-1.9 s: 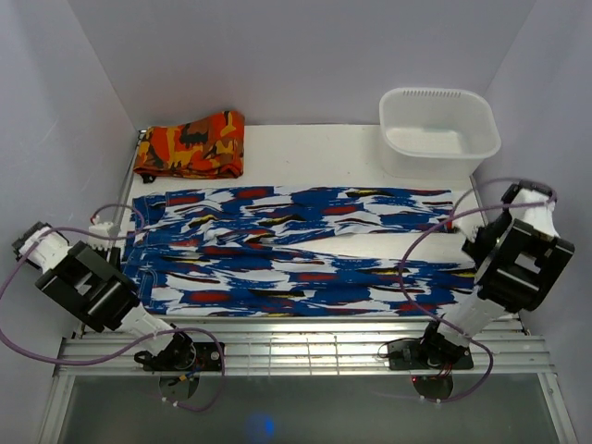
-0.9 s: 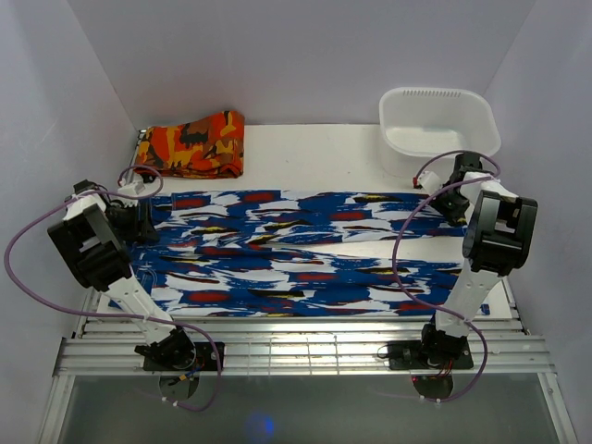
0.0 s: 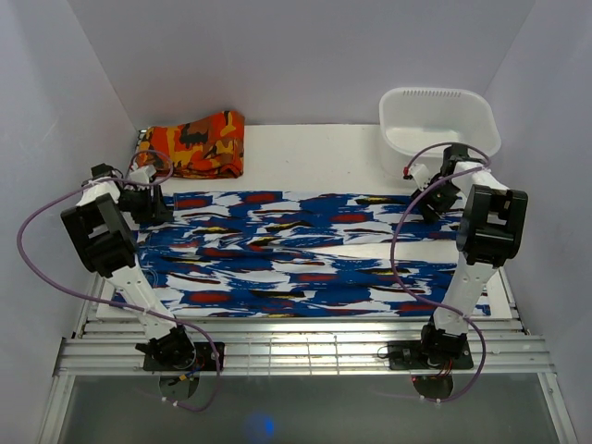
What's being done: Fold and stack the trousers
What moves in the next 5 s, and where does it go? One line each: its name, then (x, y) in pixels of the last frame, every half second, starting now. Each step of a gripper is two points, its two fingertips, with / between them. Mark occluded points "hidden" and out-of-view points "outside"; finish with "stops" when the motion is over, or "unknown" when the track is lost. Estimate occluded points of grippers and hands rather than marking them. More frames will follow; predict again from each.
robot's left gripper: (160, 221)/(173, 219) (153, 221)/(168, 221) (168, 266)/(181, 267) (164, 270)/(175, 267) (160, 270)/(171, 267) (160, 270)/(171, 267) (142, 233)/(158, 236) (158, 225)/(170, 225) (159, 237)/(170, 240) (135, 175)/(150, 185) (154, 196)/(164, 206)
robot's right gripper: (427, 223)/(438, 212) (441, 223)/(452, 211) (440, 286)/(446, 279) (440, 276)/(449, 266) (460, 250)/(469, 237) (464, 252)/(464, 252) (437, 211)/(442, 202) (420, 216)/(423, 212) (443, 241)/(446, 235) (443, 201)/(453, 177) (431, 213)/(434, 190)

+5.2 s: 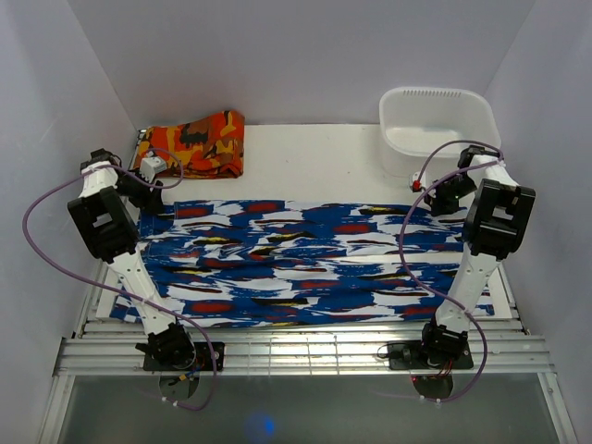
blue patterned trousers: (296, 265) (296, 265) (298, 262) (294, 274) (289, 282) (289, 263) (290, 249) stops
robot's left gripper: (156, 201)/(165, 210) (159, 206)/(161, 209) (154, 191)/(154, 191) (130, 253)/(130, 253) (146, 294)/(146, 294) (146, 268)/(146, 268) (143, 258)/(143, 258) (133, 255)/(136, 256) (117, 224)/(138, 235) (162, 245)/(180, 250) (163, 244)/(182, 248)
robot's right gripper: (433, 216)/(433, 213) (435, 215)/(435, 215) (448, 195)/(448, 195) (471, 270)/(471, 269) (456, 323)/(456, 323) (454, 280)/(454, 279) (449, 256)/(449, 256) (457, 268)/(458, 259) (481, 220)/(495, 199) (459, 233)/(469, 228) (459, 268)/(467, 263)

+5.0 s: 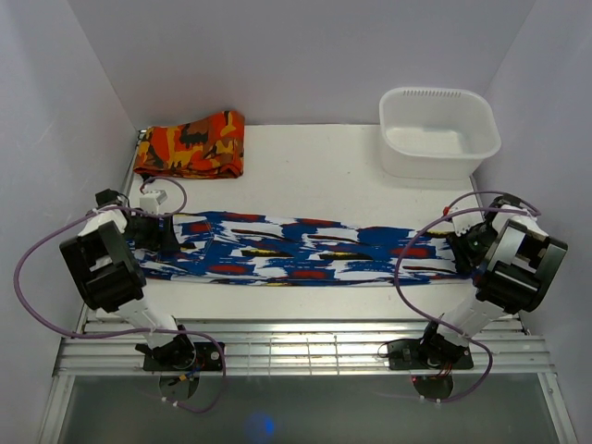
robot's left gripper: (161, 246)/(180, 248) (191, 189)/(208, 201) (224, 219)/(230, 224) (223, 237)/(223, 237) (222, 239)/(222, 240) (220, 236)/(221, 239) (217, 231)/(219, 235) (216, 230)/(219, 235) (196, 207)/(211, 218) (213, 220)/(227, 229) (233, 228)/(247, 238)
robot's right gripper: (459, 271)/(467, 267) (403, 202)/(411, 190) (316, 215)/(320, 199) (278, 224)/(281, 207) (273, 245)/(273, 234) (273, 257)/(273, 232) (266, 223)/(269, 208) (268, 233)/(268, 232) (270, 253)/(270, 253) (266, 258)/(266, 258) (266, 259)/(266, 259)

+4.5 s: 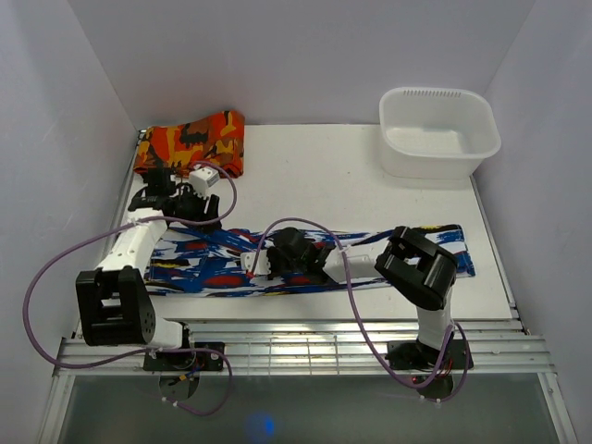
blue patterned trousers: (285, 262) (284, 261) (283, 261) (283, 261) (283, 261) (280, 259) (280, 257) (280, 256) (279, 254) (278, 254) (276, 250)
robot's left gripper: (207, 217)/(222, 226) (230, 225)/(244, 235) (235, 236)/(239, 240) (232, 217)/(235, 220) (235, 225)/(247, 234) (223, 225)/(233, 233) (230, 215)/(230, 215) (229, 204)/(241, 217) (224, 223)/(241, 240) (218, 215)/(232, 236) (223, 182)/(232, 203)

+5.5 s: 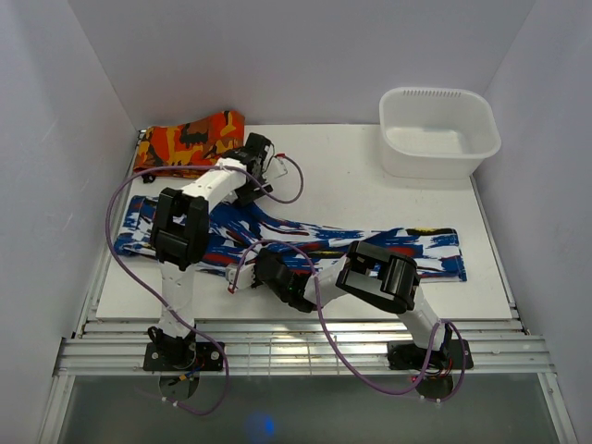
blue patterned trousers: (278, 243) (278, 239) (278, 239) (278, 240) (278, 237) (280, 239) (283, 244) (285, 244) (287, 245) (287, 251) (287, 251)
robot's left gripper: (229, 176)/(240, 198) (224, 186)/(241, 199) (229, 198)/(239, 204) (231, 206)/(231, 206) (237, 193)/(237, 193) (208, 158)/(230, 164) (164, 192)/(181, 193) (168, 212)/(182, 213) (153, 238)/(168, 233) (174, 212)/(191, 214) (215, 201)/(230, 202)
robot's right gripper: (262, 251)/(262, 251) (263, 250)/(263, 250) (263, 250)/(263, 250) (263, 250)/(263, 250) (263, 249)/(263, 249) (265, 249)/(268, 224) (328, 234)/(340, 205) (394, 277)/(403, 265) (419, 269)/(430, 267) (419, 256)/(429, 250) (293, 262)/(293, 249)

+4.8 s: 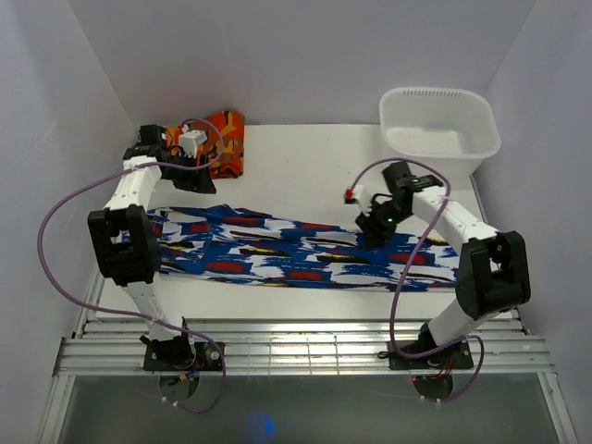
robot's left gripper: (202, 188)/(216, 192) (222, 205)/(233, 206) (228, 200)/(228, 200) (221, 193)/(230, 194) (160, 198)/(175, 198) (168, 248)/(180, 243) (166, 246)/(178, 241) (163, 244)/(177, 239) (163, 238)/(179, 233) (160, 233)/(176, 230) (166, 245)/(182, 240)
robot's right gripper: (365, 248)/(368, 241) (259, 271)/(259, 255) (254, 277)/(254, 277) (254, 282)/(254, 275) (293, 250)/(299, 235) (355, 259)/(366, 256) (447, 248)/(463, 250) (463, 277)/(479, 280) (474, 267)/(475, 268) (459, 228)/(459, 228) (351, 222)/(352, 222)

